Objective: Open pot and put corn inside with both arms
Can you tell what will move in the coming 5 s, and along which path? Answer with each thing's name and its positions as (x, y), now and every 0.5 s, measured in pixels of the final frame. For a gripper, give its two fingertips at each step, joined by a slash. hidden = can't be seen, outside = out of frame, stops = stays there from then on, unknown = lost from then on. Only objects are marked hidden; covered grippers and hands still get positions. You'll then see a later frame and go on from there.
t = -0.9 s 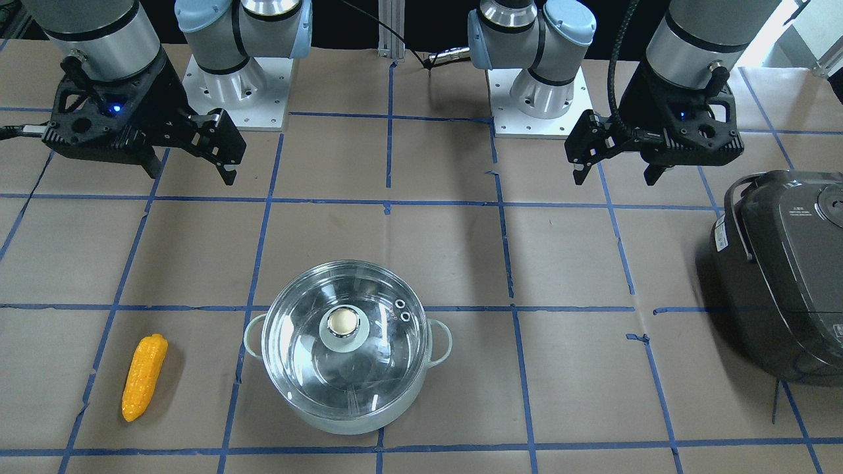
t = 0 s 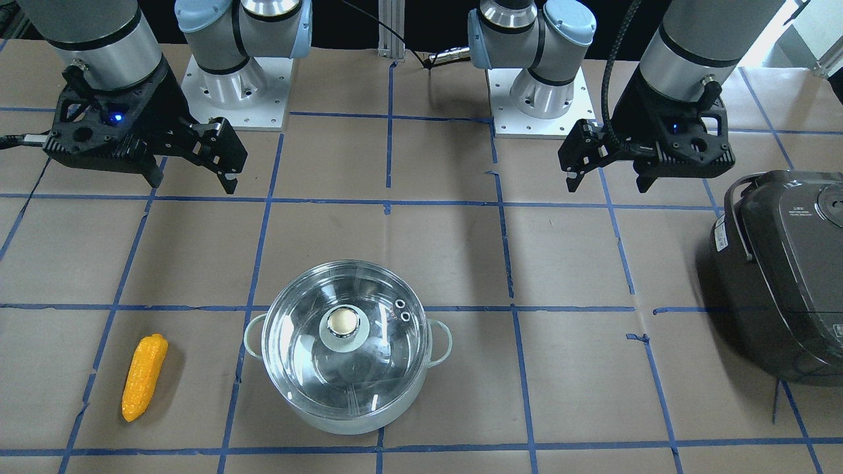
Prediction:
glass pot lid: (345, 338) (345, 338) (345, 338) (345, 338) (345, 338) (341, 338) (365, 341) (458, 355) (551, 369) (602, 377) (597, 378)
yellow corn cob: (144, 377) (144, 377) (144, 377) (144, 377) (144, 377) (132, 369) (146, 364) (222, 364) (299, 364) (340, 366) (333, 369)
robot's left gripper: (632, 190)/(568, 190) (525, 225)/(462, 227) (414, 280)/(352, 280) (369, 308)/(307, 309) (359, 317)/(301, 318) (345, 319)/(312, 319) (362, 307)/(326, 305) (508, 309)/(470, 303) (624, 347)/(591, 340) (617, 368)/(590, 361) (613, 371)/(587, 364)
robot's right gripper: (232, 190)/(164, 184) (211, 199)/(142, 191) (123, 274)/(59, 263) (137, 373)/(82, 366) (169, 388)/(123, 383) (162, 388)/(141, 385) (158, 374)/(155, 373) (279, 353)/(275, 353) (339, 366)/(336, 366) (350, 368)/(337, 368) (359, 345)/(303, 346)

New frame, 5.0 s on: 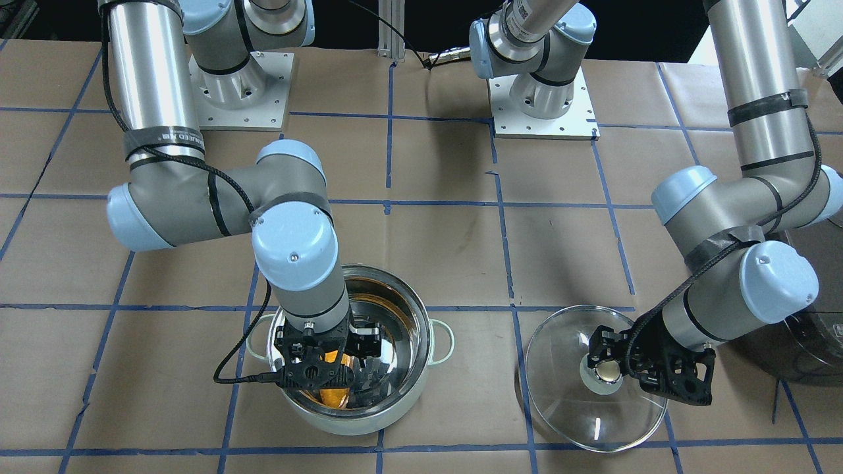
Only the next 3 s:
yellow corn cob: (333, 369) (322, 363) (314, 359) stops
robot's left gripper: (613, 371)/(587, 364) (628, 374)/(581, 361) (594, 363)/(543, 356) (575, 316)/(513, 308) (590, 224)/(522, 214) (601, 202)/(533, 193) (604, 198)/(537, 190)
robot's right gripper: (359, 345)/(303, 346) (289, 265)/(221, 262) (257, 226)/(191, 222) (237, 220)/(170, 215) (230, 220)/(162, 214) (230, 215)/(162, 209) (234, 213)/(166, 207)

